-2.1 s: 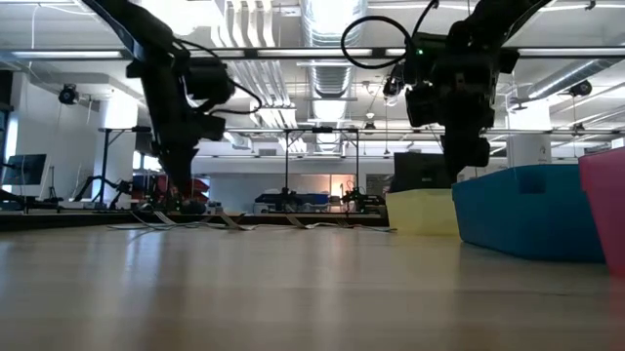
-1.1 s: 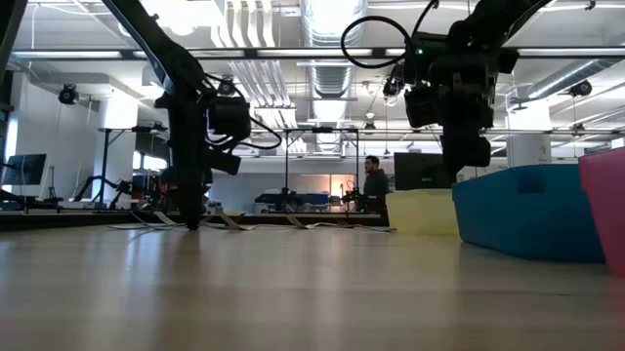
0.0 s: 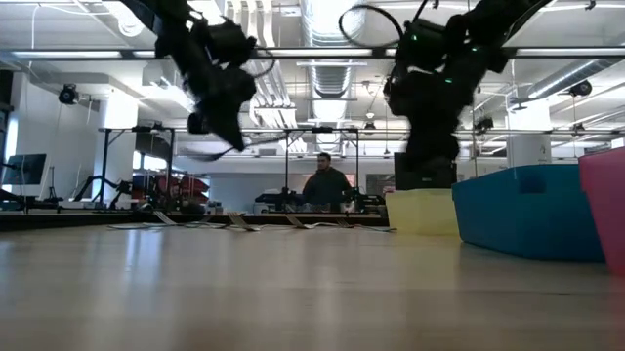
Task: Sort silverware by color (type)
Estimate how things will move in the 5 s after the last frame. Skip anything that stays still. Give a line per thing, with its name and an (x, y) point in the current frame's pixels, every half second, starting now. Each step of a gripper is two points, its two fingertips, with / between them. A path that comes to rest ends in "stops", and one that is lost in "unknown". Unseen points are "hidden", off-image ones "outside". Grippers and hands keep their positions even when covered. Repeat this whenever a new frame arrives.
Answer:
metal fork: (235, 148) (275, 120) (290, 119) (309, 106) (311, 102) (314, 105) hidden hidden hidden hidden hidden
robot's left gripper: (237, 152)/(237, 152) (282, 116)/(282, 116) (304, 109)/(304, 109) (318, 100)/(318, 100) (320, 96)/(320, 96) (320, 96)/(320, 96) (310, 97)/(315, 93) (271, 112)/(274, 110) (258, 124)/(258, 123) (254, 134)/(254, 132) (250, 136)/(250, 134)
robot's right gripper: (405, 167)/(408, 172) (335, 77)/(340, 85) (339, 76)/(346, 91) (328, 82)/(337, 93) (321, 79)/(328, 88) (323, 83)/(323, 83) (338, 101)/(338, 101) (418, 64)/(419, 65) outside outside outside

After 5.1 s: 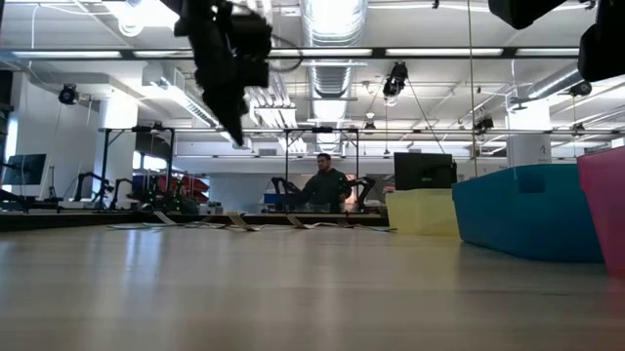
metal fork: (200, 223) (200, 223) (200, 223) (200, 223) (201, 223) (205, 219) (208, 215) (220, 201) (248, 168) (275, 135) (281, 131)
robot's left gripper: (242, 142)/(241, 140) (184, 210)/(181, 210) (222, 204)/(219, 206) (206, 216)/(204, 218) (202, 220)/(199, 221) (198, 228)/(195, 229) (199, 226)/(199, 226) (218, 197)/(218, 197) (268, 150)/(268, 150) (291, 128)/(291, 128) (299, 123)/(299, 123)
robot's right gripper: outside outside (526, 80)/(524, 89) (505, 99)/(503, 104) (497, 102)/(496, 106) (494, 103)/(493, 107) (491, 104)/(491, 107) (457, 105)/(460, 105) (357, 90)/(367, 96) (322, 103)/(334, 115) (310, 108)/(321, 121)

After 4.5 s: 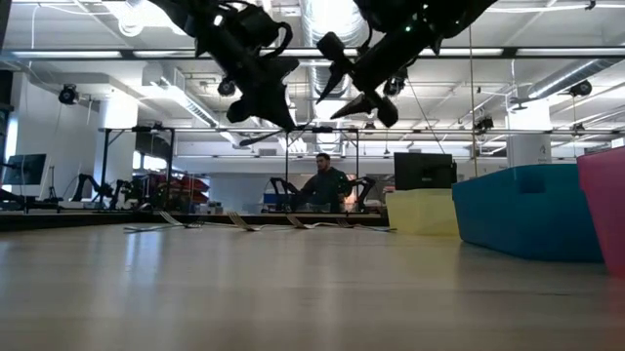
metal fork: (277, 133) (281, 131) (284, 129) (287, 128) (289, 127) (288, 123) (288, 125) (343, 119) (414, 108) hidden hidden
robot's left gripper: (292, 128)/(292, 128) (300, 123)/(300, 123) (301, 122)/(301, 122) (304, 120)/(304, 120) (304, 118)/(304, 118) (306, 116)/(306, 116) (308, 113)/(308, 113) (303, 111)/(303, 111) (245, 133)/(245, 133) (237, 147)/(237, 147) (236, 140)/(236, 140)
robot's right gripper: (320, 103)/(332, 116) (310, 109)/(321, 122) (310, 107)/(314, 112) (312, 110)/(314, 112) (313, 113)/(315, 115) (315, 118)/(317, 120) (316, 119)/(317, 120) (330, 132)/(330, 132) (391, 92)/(391, 92) outside outside

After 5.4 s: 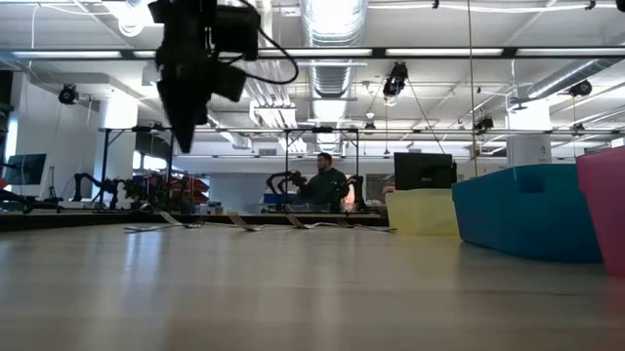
metal fork: (165, 227) (165, 227) (165, 227) (165, 227) (164, 227) (217, 176) (260, 133) (286, 104) (312, 76) (322, 66) (325, 61)
robot's left gripper: (187, 149)/(187, 149) (176, 204)/(176, 204) (167, 217)/(168, 218) (175, 221)/(182, 224) (171, 241)/(172, 242) (207, 202)/(207, 202) (307, 89)/(307, 89) (328, 61)/(328, 61) (321, 69)/(321, 69) (325, 63)/(325, 63) (329, 57)/(329, 57)
robot's right gripper: outside outside (525, 67)/(526, 76) (480, 88)/(483, 94) (456, 102)/(459, 105) (473, 89)/(474, 90) (423, 58)/(427, 60) (362, 33)/(371, 43) (336, 50)/(346, 60) (333, 48)/(343, 58) (330, 55)/(337, 62)

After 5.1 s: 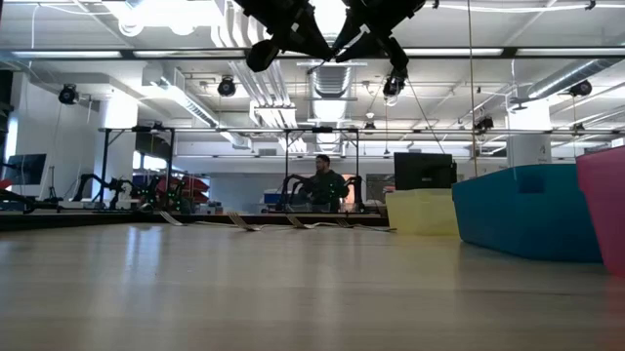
metal fork: (325, 60) (327, 57) (346, 64) (446, 38) (557, 11) hidden hidden hidden hidden hidden hidden
robot's left gripper: (330, 56)/(330, 56) (333, 52)/(333, 52) (331, 52)/(335, 48) (312, 67)/(319, 60) (307, 74)/(314, 67) (304, 77)/(312, 70) (292, 88)/(300, 81) (248, 152)/(255, 150) (266, 204)/(272, 205) (265, 227)/(271, 230) (259, 242)/(260, 242)
robot's right gripper: (331, 56)/(337, 61) (334, 58)/(334, 59) (338, 63)/(338, 63) (409, 31)/(409, 31) (579, 43)/(578, 43) outside outside outside outside outside outside

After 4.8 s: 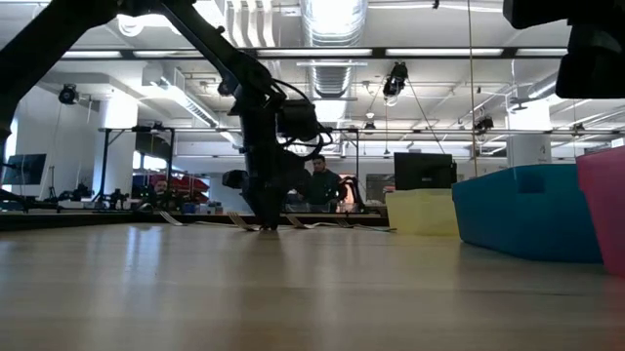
shiny metal fork: (264, 225) (259, 224) (277, 194) (319, 163) (331, 149) (346, 126) (355, 120) hidden hidden hidden hidden
shiny metal fork: (321, 225) (337, 226) stops
robot's left gripper: (262, 238)/(267, 239) (262, 227)/(262, 227) (272, 200)/(272, 200) (328, 161)/(328, 161) (340, 148)/(340, 148) (352, 125)/(352, 125) (359, 114)/(359, 114) (359, 111)/(359, 110) (354, 116)/(354, 116) (330, 138)/(330, 138) (266, 192)/(266, 192)
robot's right gripper: outside outside (535, 96)/(540, 105) (416, 94)/(422, 101) (386, 114)/(398, 126) (362, 105)/(373, 115) (360, 100)/(367, 106) (367, 109)/(367, 109) (427, 113)/(427, 113) (439, 121)/(439, 121) (401, 115)/(408, 117)

